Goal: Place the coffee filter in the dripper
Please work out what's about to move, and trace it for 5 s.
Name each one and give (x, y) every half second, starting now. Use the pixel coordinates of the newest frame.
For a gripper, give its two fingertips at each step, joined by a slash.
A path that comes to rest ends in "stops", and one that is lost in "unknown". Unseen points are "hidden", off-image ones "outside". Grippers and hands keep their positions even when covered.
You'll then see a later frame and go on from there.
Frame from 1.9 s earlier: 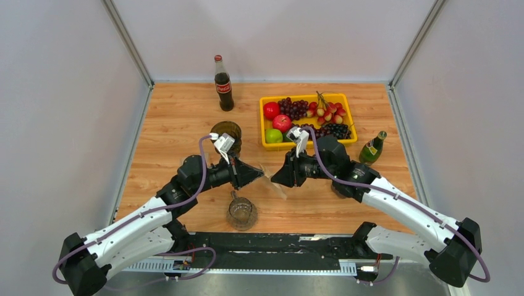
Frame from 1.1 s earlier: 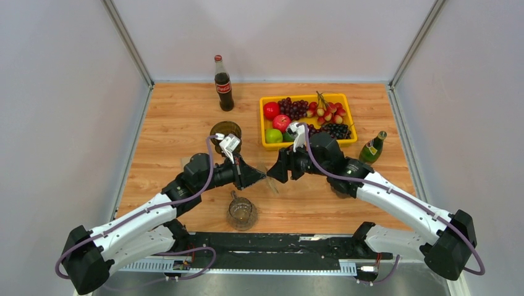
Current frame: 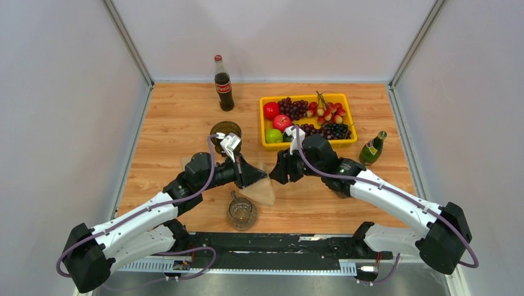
first brown paper coffee filter: (260, 187) (260, 179) (264, 177) (267, 178) (278, 171) (281, 170) (282, 169) (281, 169) (284, 172) (283, 173) (283, 165)
robot's left gripper: (267, 174)/(267, 174) (267, 174)/(267, 174) (269, 174)/(269, 174) (269, 174)/(269, 174) (265, 170)/(271, 174) (270, 169)/(282, 176) (268, 167)/(287, 174) (262, 167)/(281, 174) (264, 160)/(284, 166) (267, 162)/(283, 166) (267, 163)/(272, 164)
robot's right gripper: (270, 175)/(278, 170) (269, 183)/(277, 177) (267, 178)/(274, 172) (267, 175)/(268, 174) (281, 170)/(281, 170) (285, 167)/(285, 167) (281, 168)/(281, 168) (280, 169)/(280, 169) (285, 169)/(285, 169) (286, 167)/(286, 167) (292, 168)/(292, 168)

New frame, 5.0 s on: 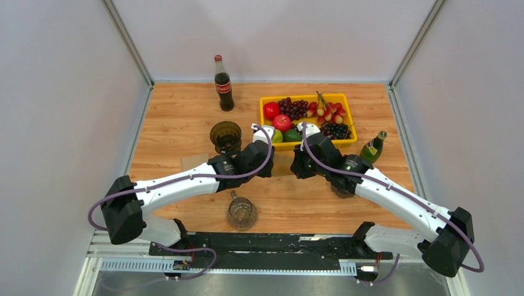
first brown paper coffee filter: (282, 164) (283, 166) (283, 166) (283, 163) (274, 148) (242, 126) (224, 125) (226, 130) stops
robot's left gripper: (267, 163)/(272, 164) (269, 164)/(272, 165) (272, 167)/(272, 167) (270, 165)/(270, 165) (270, 151)/(270, 151) (223, 127)/(223, 127) (212, 131)/(212, 131) (206, 134)/(218, 132) (193, 122)/(218, 116) (218, 116)/(223, 115) (226, 128)/(227, 128)
robot's right gripper: (292, 168)/(292, 168) (296, 168)/(296, 168) (296, 167)/(297, 167) (287, 164)/(309, 157) (316, 147)/(343, 150) (315, 149)/(342, 152) stops

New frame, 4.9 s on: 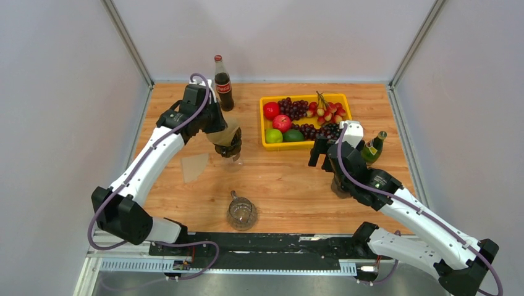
robot's left gripper: (225, 126)/(226, 125) (229, 133)/(231, 132) (227, 134)/(235, 133) (226, 133)/(235, 132) (225, 136)/(233, 135) (225, 136)/(233, 135) (224, 133)/(232, 132) (220, 128)/(234, 127) (203, 117)/(227, 116) (176, 148)/(200, 138) (179, 173)/(200, 161)

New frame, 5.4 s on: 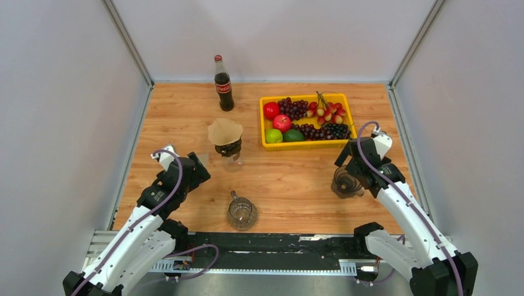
smoky transparent dripper with handle: (346, 183) (343, 181) (340, 178) (321, 177) (273, 191) (248, 200) (243, 202) stops
robot's left gripper: (185, 182)/(204, 169) (187, 178)/(206, 166) (188, 177)/(207, 165) (189, 176)/(208, 165) (191, 176)/(210, 165) (190, 178)/(209, 166) (190, 179)/(208, 167) (189, 180)/(208, 167) (189, 180)/(208, 167) (188, 181)/(206, 168) (178, 179)/(193, 162)
robot's right gripper: (342, 161)/(365, 173) (347, 177)/(362, 186) (350, 181)/(353, 183) (334, 172)/(334, 172) (279, 181)/(279, 181) (252, 190)/(252, 189) (248, 191)/(249, 190) (246, 193)/(248, 191) (243, 193)/(249, 188) (245, 183)/(263, 171) (283, 159)/(304, 156)

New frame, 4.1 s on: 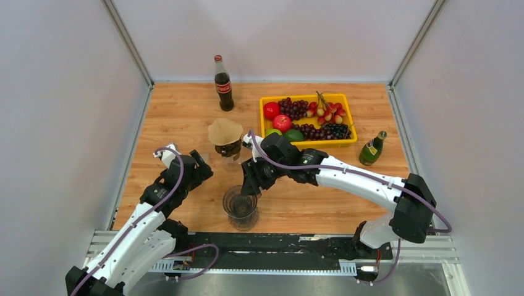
second brown paper coffee filter: (194, 167) (194, 167) (194, 167) (194, 167) (194, 166) (192, 164) (187, 162) (191, 153) (221, 140) (252, 135) (266, 136)
robot's left gripper: (189, 180)/(208, 167) (186, 181)/(203, 167) (177, 175)/(191, 158) (176, 169)/(191, 155) (178, 168)/(189, 159) (181, 165)/(185, 162) (179, 162)/(182, 158) (164, 142)/(167, 138) (192, 120)/(195, 118) (250, 123)/(252, 122) (262, 122)/(264, 121)
robot's right gripper: (242, 192)/(250, 186) (254, 174)/(274, 165) (287, 159)/(309, 157) (294, 158)/(316, 157) (295, 157)/(317, 157) (296, 156)/(318, 156) (296, 156)/(318, 155) (293, 154)/(311, 151) (287, 150)/(299, 145) (279, 151)/(288, 147) (270, 153)/(277, 149)

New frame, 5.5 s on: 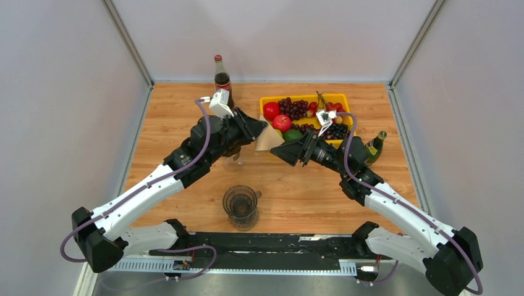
second brown paper coffee filter: (268, 137) (268, 137) (270, 138) (273, 139) (288, 149) (284, 171) (283, 175) (282, 171) (276, 149) (267, 139) (273, 142)
robot's left gripper: (264, 123)/(267, 123) (264, 125)/(267, 124) (265, 125)/(269, 124) (258, 130)/(277, 130) (253, 136)/(272, 149) (271, 151)/(278, 174) (279, 169)/(280, 174) (282, 171)/(282, 171) (272, 149)/(272, 149) (262, 140)/(262, 140) (267, 144)/(267, 144)
robot's right gripper: (271, 149)/(277, 145) (273, 144)/(276, 142) (272, 144)/(273, 143) (279, 146)/(279, 146) (296, 158)/(296, 158) (295, 174)/(295, 174) (294, 171)/(294, 171) (294, 168)/(303, 155) (307, 153)/(330, 148) (288, 158)/(305, 151) (286, 154)/(303, 148)

